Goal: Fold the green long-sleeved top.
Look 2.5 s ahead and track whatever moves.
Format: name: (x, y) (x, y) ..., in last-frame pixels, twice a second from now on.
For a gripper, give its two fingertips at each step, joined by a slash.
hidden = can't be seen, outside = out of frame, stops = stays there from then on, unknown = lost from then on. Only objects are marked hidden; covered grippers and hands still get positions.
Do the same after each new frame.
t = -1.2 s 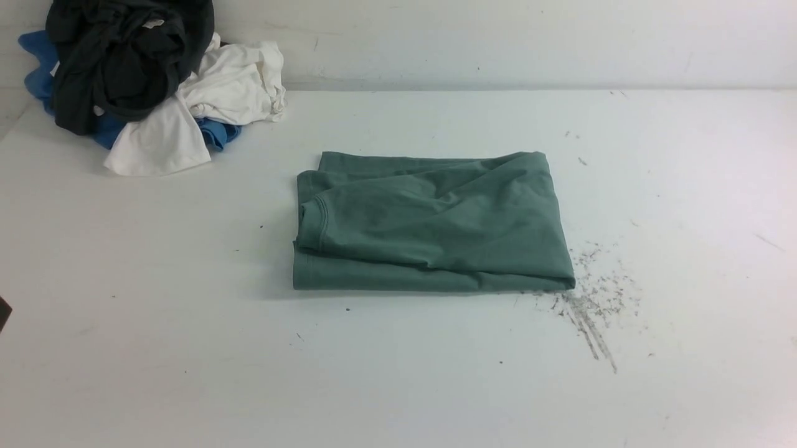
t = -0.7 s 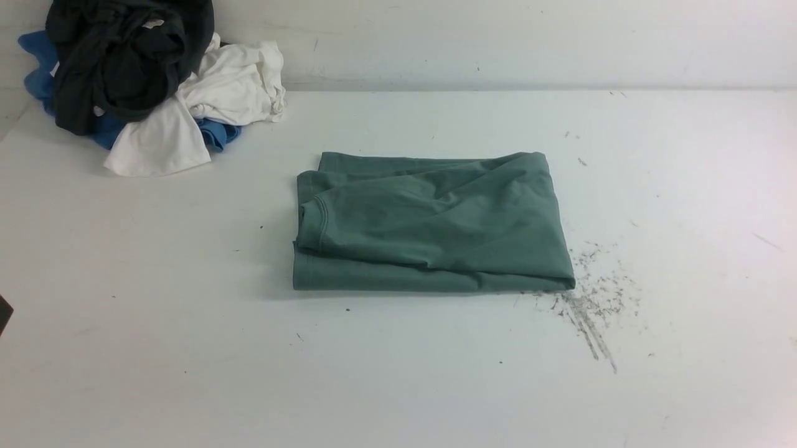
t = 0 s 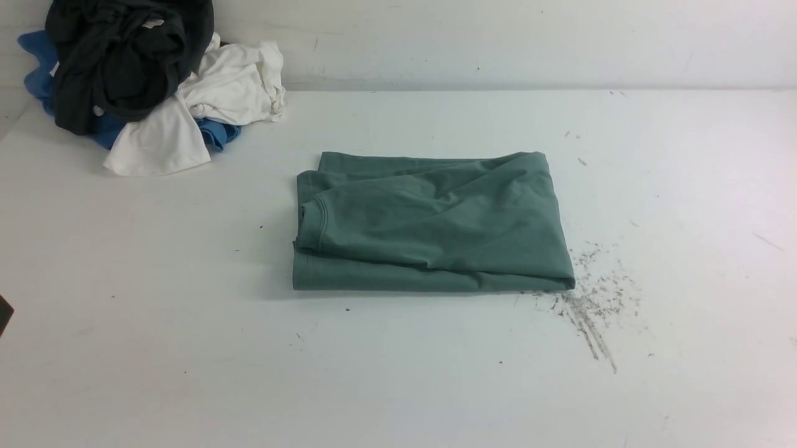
robot's left gripper: outside (1, 305)/(1, 305) (58, 417)/(58, 417) outside stops

